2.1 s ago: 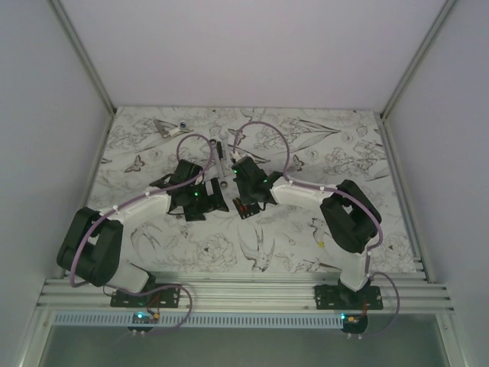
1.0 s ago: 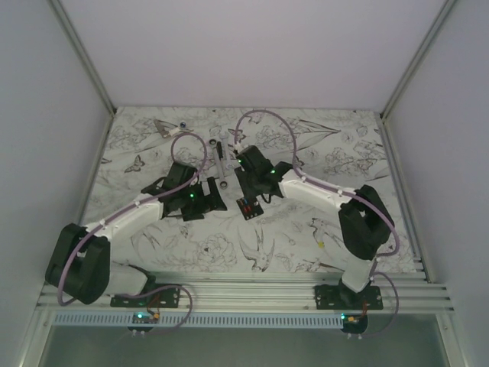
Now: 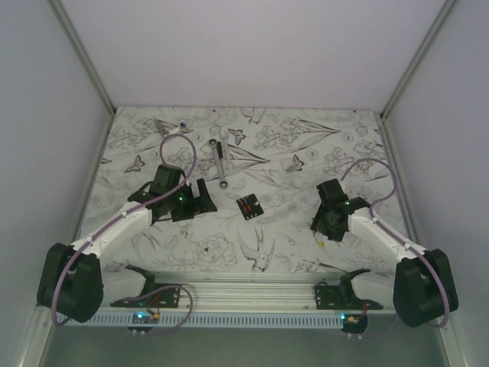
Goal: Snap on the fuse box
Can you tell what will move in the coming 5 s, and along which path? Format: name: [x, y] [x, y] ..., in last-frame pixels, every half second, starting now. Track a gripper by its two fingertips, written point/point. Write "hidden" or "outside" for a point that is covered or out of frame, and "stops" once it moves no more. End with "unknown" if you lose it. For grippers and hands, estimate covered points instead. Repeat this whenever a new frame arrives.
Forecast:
yellow blade fuse: [321, 244] [309, 234] [297, 224] hidden hidden hidden hidden hidden hidden [173, 236] [150, 239]
robot's right gripper: [315, 231]/[328, 238] [317, 243]/[325, 247] [294, 222]/[300, 226] [284, 212]/[296, 213] [286, 216]/[296, 211] [279, 216]/[287, 209] [278, 223]/[285, 217] [279, 221]/[284, 217] [280, 218]/[283, 216] [269, 213]/[271, 211] [255, 214]/[260, 209]

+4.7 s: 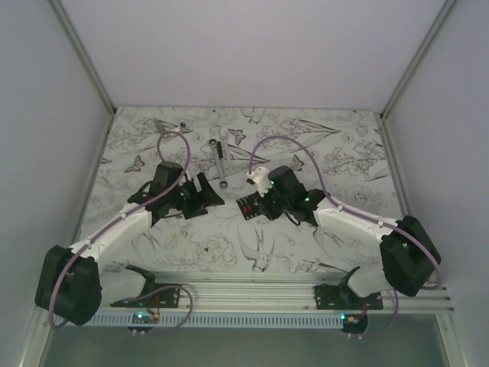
yellow blade fuse: [173, 236] [135, 241] [135, 241] [135, 241] [135, 241] [135, 241] [135, 241] [135, 240] [136, 239] [136, 238] [141, 234]
robot's left gripper: [207, 211]/[223, 201] [176, 219]/[196, 208] [141, 241]/[160, 225] [133, 244]/[147, 230] [133, 241]/[141, 231] [133, 244]/[140, 235] [130, 247]/[138, 236] [136, 244]/[140, 239] [145, 236]/[150, 232] [132, 241]/[141, 230] [137, 236]/[142, 229]
robot's right gripper: [260, 211]/[263, 208] [254, 213]/[264, 203] [259, 211]/[278, 197] [269, 202]/[291, 193] stops

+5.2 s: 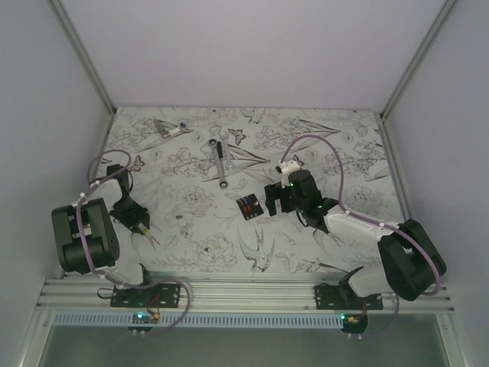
yellow blade fuse: [144, 230] [160, 224] [167, 222] [167, 222] [167, 222] [167, 222] [172, 222] [178, 222] stops
robot's left gripper: [143, 233]/[148, 228] [160, 229]/[166, 225] [174, 225]/[180, 221] [185, 207]/[191, 202] [163, 210]/[178, 203] [157, 218]/[173, 212] [166, 221]/[181, 214] [177, 223]/[192, 216] [173, 224]/[186, 218] stops
robot's right gripper: [267, 203]/[289, 194] [267, 203]/[289, 195] [267, 201]/[290, 193] [251, 209]/[271, 199] [247, 211]/[268, 200] [249, 213]/[269, 201] stops

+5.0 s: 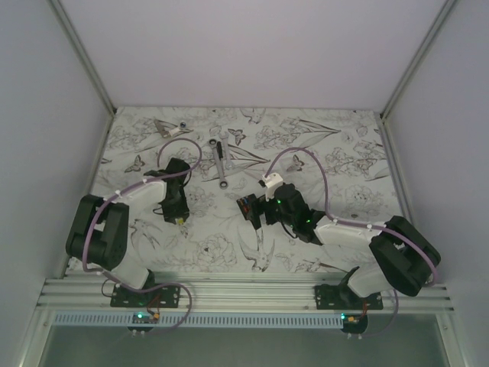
yellow blade fuse: [180, 222] [180, 222] [180, 222] hidden hidden hidden hidden hidden hidden [237, 203] [240, 208]
robot's left gripper: [176, 222]/[184, 220] [176, 222]/[183, 220] [178, 222]/[183, 220] [191, 218]/[196, 218] [209, 209]/[213, 209] [226, 198]/[231, 198] [229, 198]/[233, 196] [232, 199]/[236, 197] [229, 198]/[239, 195] [225, 193]/[237, 199] [236, 205]/[240, 210]
robot's right gripper: [248, 215]/[268, 203] [248, 216]/[267, 204] [247, 216]/[267, 204] [247, 215]/[266, 203] [244, 206]/[261, 194] [240, 210]/[254, 199] [232, 207]/[243, 197] [230, 205]/[236, 199] [232, 204]/[232, 204] [237, 205]/[237, 205] [241, 214]/[241, 214]

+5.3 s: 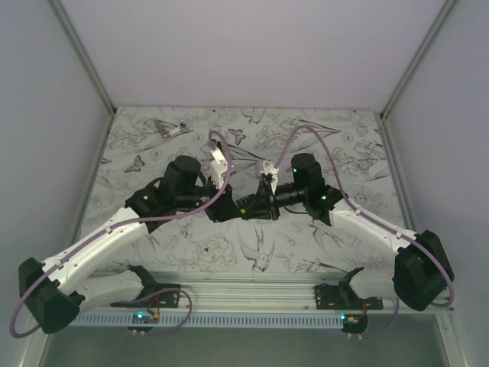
yellow blade fuse: [242, 211] [243, 212] [241, 210] [230, 203] hidden hidden hidden hidden hidden hidden hidden
black fuse box: [250, 206] [250, 206] [250, 206] [250, 206] [250, 206] [250, 206] [240, 208] [233, 209] stops
robot's left gripper: [240, 210]/[242, 213] [242, 215]/[243, 216] [240, 212]/[241, 213] [228, 203]/[229, 204] [219, 198]/[220, 199] [218, 202]/[219, 202] [218, 204]/[219, 204] [231, 202]/[232, 203] [234, 206]/[235, 206] [232, 210]/[234, 210] [233, 210]/[234, 210]
robot's right gripper: [242, 216]/[242, 216] [242, 219]/[242, 219] [242, 218]/[242, 211] [249, 206]/[256, 193] [266, 195]/[276, 191] [263, 203]/[269, 202] [239, 212]/[244, 211] [265, 195]/[278, 193] [287, 194]/[311, 193] stops

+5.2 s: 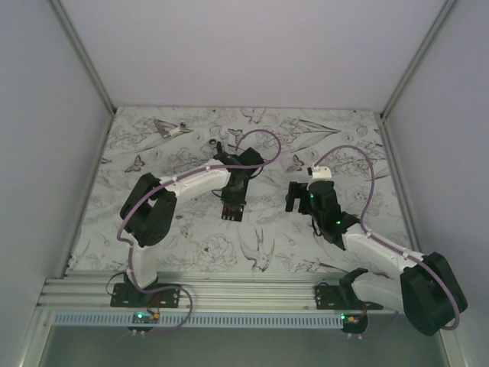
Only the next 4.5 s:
robot's left gripper: [234, 209]/[235, 210] [233, 212]/[234, 212] [233, 212]/[234, 213] [233, 213]/[234, 213] [231, 213]/[237, 214] [230, 209]/[238, 210] [208, 198]/[232, 199] [203, 209]/[229, 208] [211, 213]/[235, 212] [226, 216]/[251, 215]
robot's right gripper: [287, 197]/[312, 196] [287, 197]/[311, 196] [286, 198]/[311, 197] [286, 198]/[310, 197] [286, 198]/[310, 197] [285, 199]/[309, 197] [282, 186]/[306, 183] [275, 169]/[298, 165] [278, 169]/[292, 166] [284, 174]/[297, 171]

